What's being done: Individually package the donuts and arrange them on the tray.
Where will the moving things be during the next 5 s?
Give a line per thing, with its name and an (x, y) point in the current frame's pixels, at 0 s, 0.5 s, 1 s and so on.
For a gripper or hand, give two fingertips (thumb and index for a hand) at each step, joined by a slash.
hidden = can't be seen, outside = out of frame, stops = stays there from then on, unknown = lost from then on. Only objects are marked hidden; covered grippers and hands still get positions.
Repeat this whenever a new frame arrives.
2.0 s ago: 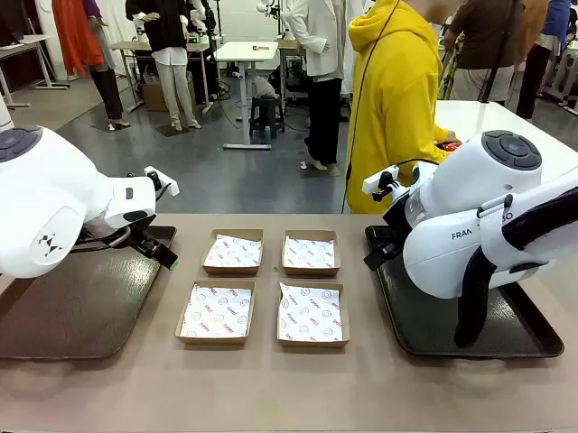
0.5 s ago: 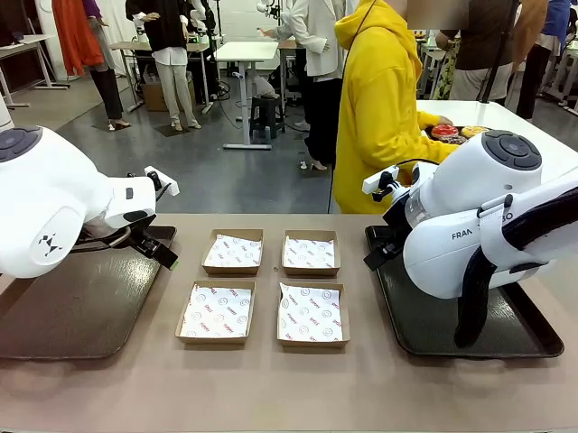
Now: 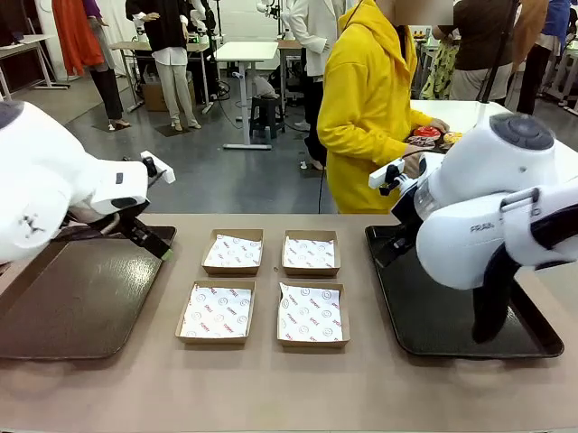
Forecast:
black serving tray: (437, 145) (411, 152) (358, 160) (306, 167) (280, 178) (274, 185) (271, 188) (273, 188) (283, 182) (293, 176) (299, 173)
red glazed donut: (426, 133) (414, 138) (361, 145) (323, 151) (308, 160) (305, 167) (299, 169) (299, 168) (308, 163) (316, 159) (321, 157)
dark donut with purple and white sprinkles: (421, 143) (389, 143) (331, 146) (286, 149) (266, 157) (261, 163) (254, 167) (254, 167) (265, 162) (274, 157) (279, 155)
chocolate donut: (448, 149) (406, 152) (346, 160) (288, 165) (258, 174) (252, 182) (248, 187) (250, 188) (261, 182) (271, 176) (277, 172)
yellow sprinkled donut: (455, 140) (439, 148) (379, 158) (328, 166) (305, 177) (302, 185) (299, 188) (301, 188) (310, 182) (319, 177) (324, 173)
hand on the left: (431, 152)/(424, 163) (376, 152)/(369, 160) (308, 152)/(301, 159) (254, 154)/(247, 160) (226, 160)/(219, 165) (217, 167)/(210, 172) (210, 172)/(204, 178) (211, 174)/(204, 180) (222, 168)/(216, 174) (233, 164)/(226, 169) (240, 163)/(232, 169)
hand on the right: (443, 131)/(449, 133) (446, 138)/(452, 142) (394, 151)/(402, 155) (353, 160)/(361, 165) (339, 172)/(347, 178) (338, 179)/(345, 185) (333, 180)/(341, 185) (333, 180)/(342, 185) (343, 177)/(351, 181) (351, 174)/(359, 178) (354, 171)/(363, 176)
robot's left gripper: (166, 256)/(138, 233) (111, 257)/(89, 232) (99, 259)/(78, 233) (105, 252)/(85, 241) (75, 205)/(81, 234) (45, 217)/(54, 258) (35, 221)/(42, 261) stops
robot's right gripper: (410, 240)/(380, 262) (456, 238)/(423, 266) (468, 240)/(435, 269) (452, 243)/(420, 258) (457, 234)/(442, 207) (501, 268)/(496, 232) (518, 276)/(513, 239) (516, 277)/(510, 240) (516, 277)/(510, 240) (512, 273)/(504, 237) (441, 208)/(415, 176)

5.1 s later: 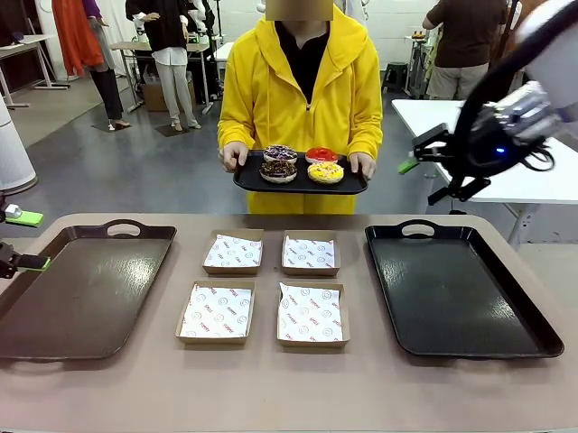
paper-lined cardboard box: (311, 253) (311, 253) (311, 253) (311, 253) (311, 253) (311, 253) (311, 253) (311, 253) (315, 253) (317, 247) (316, 221)
robot's right gripper: (429, 202)/(401, 173) (394, 217)/(355, 203) (378, 227)/(339, 217) (380, 227)/(340, 216) (367, 226)/(329, 221) (360, 235)/(325, 231) (357, 247)/(323, 244) (353, 250)/(327, 249) (344, 251)/(337, 251) (342, 247)/(341, 247) (344, 200)/(343, 200)

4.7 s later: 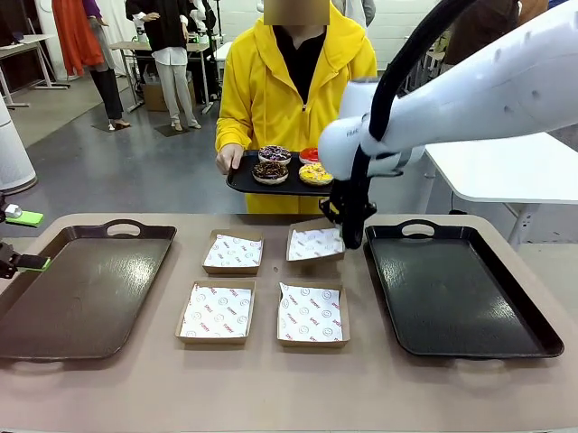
black serving tray: (291, 173) (290, 172) (289, 173) (289, 176) (290, 179) (291, 181) (291, 181) (292, 182) (280, 183) (266, 183) (268, 181)
red glazed donut: (314, 157) (314, 156) (313, 157) (312, 158) (309, 153) (303, 145) (305, 166) (308, 187) (322, 184) (346, 180) (404, 216)
dark donut with purple and white sprinkles: (274, 155) (273, 155) (273, 155) (272, 159) (272, 163) (273, 164) (271, 165) (270, 167) (260, 167) (247, 165) (249, 164)
chocolate donut: (270, 172) (269, 172) (267, 173) (266, 177) (267, 180) (268, 182) (268, 184) (268, 185) (257, 185) (245, 183) (247, 181)
yellow sprinkled donut: (316, 174) (315, 172) (314, 173) (313, 176) (314, 179) (314, 181) (314, 181) (314, 182) (304, 182) (291, 181) (293, 179)
paper-lined cardboard box: (316, 241) (317, 207) (315, 185) (313, 184) (313, 184) (313, 184) (313, 186) (313, 187) (328, 184) (352, 180) (413, 215)
hand on the left: (235, 167)/(227, 171) (234, 166)/(226, 171) (245, 157)/(238, 164) (285, 154)/(287, 158) (310, 155)/(322, 152) (302, 146)/(313, 142) (294, 147)/(293, 153) (286, 148)/(274, 164) (228, 164)/(219, 174) (208, 177)/(201, 181) (210, 175)/(203, 179)
hand on the right: outside outside (352, 170)/(357, 175) (351, 171)/(355, 176) (351, 172)/(355, 177) (351, 172)/(356, 178) (350, 172)/(355, 178) (350, 172)/(354, 178) (337, 174)/(343, 178) (322, 173)/(329, 178) (325, 174)/(333, 178)
robot's left gripper: (39, 223)/(45, 263) (39, 223)/(45, 263) (39, 223)/(45, 263) (39, 223)/(45, 263) (39, 223)/(45, 263) (39, 223)/(45, 263) (39, 223)/(45, 263) (39, 223)/(45, 263) (39, 223)/(45, 263) (64, 193)/(57, 229) (134, 179)/(104, 201)
robot's right gripper: (343, 234)/(343, 234) (343, 184)/(342, 184) (343, 178)/(342, 178) (342, 176)/(341, 176) (342, 176)/(341, 176) (342, 176)/(341, 176) (342, 176)/(341, 176) (342, 176)/(341, 176) (342, 176)/(341, 176) (380, 169)/(380, 169) (459, 207)/(458, 207)

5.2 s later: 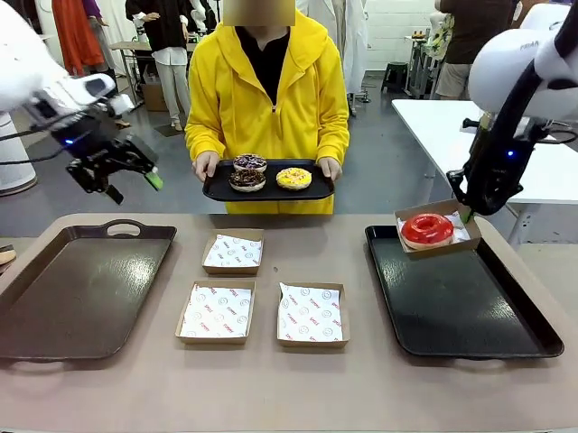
black serving tray: (268, 180) (288, 177) (296, 174) stops
red glazed donut: (427, 231) (416, 241) (412, 243) (412, 242) (412, 243) (412, 244) (411, 246) (407, 242) (400, 245) stops
dark donut with purple and white sprinkles: (249, 164) (268, 161) (277, 157) stops
chocolate donut: (247, 180) (266, 177) (275, 173) stops
yellow sprinkled donut: (294, 179) (312, 176) (321, 173) stops
paper-lined cardboard box: (437, 229) (425, 238) (420, 240) (420, 240) (419, 241) (419, 242) (418, 244) (415, 240) (407, 243) (406, 244) (404, 246)
hand on the left: (210, 174)/(203, 179) (229, 170)/(222, 175) (239, 168)/(231, 172) stops
hand on the right: (327, 175)/(334, 179) (347, 171)/(353, 176) (354, 170)/(361, 175) stops
robot's left gripper: (157, 187)/(122, 201) (184, 211)/(146, 214) (199, 216)/(162, 216) (197, 215)/(160, 215) (197, 216)/(160, 217) (201, 229)/(160, 231) (212, 227)/(173, 231) (218, 228)/(180, 231) (219, 236)/(183, 238) (219, 241)/(184, 243) (220, 247)/(184, 248)
robot's right gripper: (466, 220)/(465, 220) (452, 229)/(451, 229) (445, 231)/(445, 231) (445, 231)/(445, 231) (445, 232)/(445, 232) (448, 229)/(448, 229) (444, 234)/(444, 234) (440, 231)/(440, 231) (433, 234)/(432, 234) (431, 235)/(431, 235) (428, 239)/(427, 239)

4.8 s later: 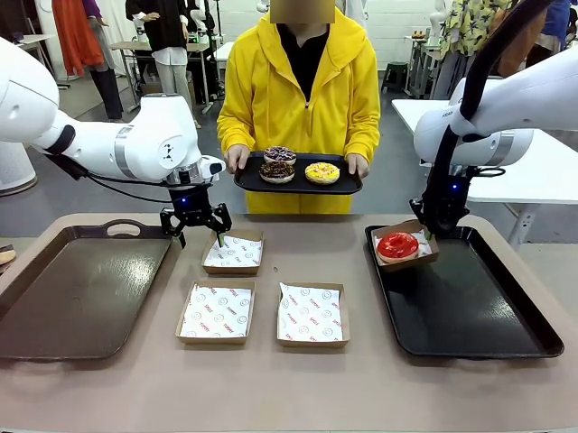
dark donut with purple and white sprinkles: (279, 156) (279, 156) (279, 156) (279, 156) (279, 156) (279, 155) (280, 151) (282, 149) (281, 153) (279, 153) (266, 159)
paper-lined cardboard box: (234, 252) (234, 252) (234, 252) (234, 252) (233, 252) (232, 252) (234, 220) (237, 187) (239, 185) stops
hand on the left: (241, 167)/(233, 171) (241, 167)/(233, 171) (241, 167)/(233, 171) (241, 167)/(233, 171) (242, 166)/(233, 170) (242, 166)/(234, 170) (257, 155)/(249, 160) (271, 146)/(267, 153) (270, 154)/(280, 158) (269, 156)/(290, 157) (253, 162)/(271, 165)
robot's left gripper: (220, 245)/(184, 247) (220, 248)/(184, 249) (217, 250)/(194, 251) (219, 246)/(200, 247) (210, 246)/(207, 246) (208, 245)/(208, 245) (206, 211)/(206, 211) (211, 174)/(211, 174) stops
robot's right gripper: (430, 238)/(429, 238) (426, 240)/(425, 240) (436, 240)/(415, 238) (442, 238)/(409, 235) (443, 238)/(407, 234) (444, 228)/(408, 218) (485, 202)/(461, 173) (540, 220)/(528, 181) (545, 234)/(537, 194) (545, 239)/(538, 201) (545, 240)/(538, 201)

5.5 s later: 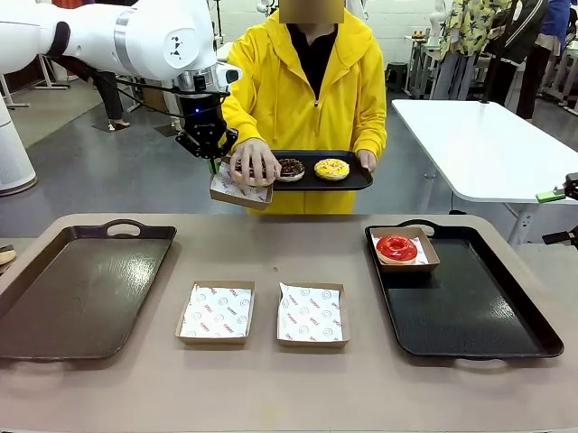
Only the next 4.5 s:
black serving tray: (309, 170) (315, 170) (321, 170) (308, 170) (298, 175) (297, 174) (299, 170) (302, 170) (305, 170) (308, 170)
dark donut with purple and white sprinkles: (253, 172) (248, 184) (246, 189) (246, 189) (246, 189) (218, 180) (189, 174) (182, 182) (174, 190) (169, 197)
chocolate donut: (288, 170) (293, 169) (299, 168) (286, 167) (277, 173) (276, 172) (278, 169) (281, 169) (284, 169) (286, 169)
yellow sprinkled donut: (331, 170) (337, 170) (344, 169) (331, 169) (320, 175) (321, 173) (323, 170) (326, 170) (329, 170) (331, 170)
paper-lined cardboard box: (241, 184) (241, 185) (241, 186) (241, 186) (241, 186) (212, 178) (182, 171) (175, 179) (167, 186) (163, 192)
hand on the left: (233, 175)/(247, 183) (228, 171)/(238, 180) (243, 152)/(239, 162) (246, 157)/(237, 162) (239, 163)/(232, 167) (238, 163)/(230, 169) (238, 163)/(231, 169) (241, 163)/(235, 169) (245, 162)/(238, 168) (247, 161)/(241, 168)
hand on the right: (365, 166)/(371, 170) (371, 167)/(377, 171) (377, 168)/(383, 171) (364, 168)/(370, 172) (353, 172)/(359, 177) (353, 169)/(359, 174) (356, 165)/(361, 171) (359, 166)/(365, 171) (363, 166)/(368, 171) (366, 167)/(371, 171)
robot's left gripper: (215, 171)/(215, 171) (215, 171)/(215, 171) (215, 171)/(215, 171) (215, 171)/(215, 171) (215, 171)/(215, 171) (194, 160)/(194, 160) (144, 160)/(144, 160) (115, 180)/(115, 180) (158, 176)/(158, 176) (137, 177)/(137, 177)
robot's right gripper: (545, 240)/(538, 201) (545, 240)/(538, 201) (545, 240)/(538, 201) (545, 240)/(538, 201) (545, 240)/(538, 201) (515, 214)/(501, 179) (458, 205)/(430, 177) (411, 229)/(375, 209) stops

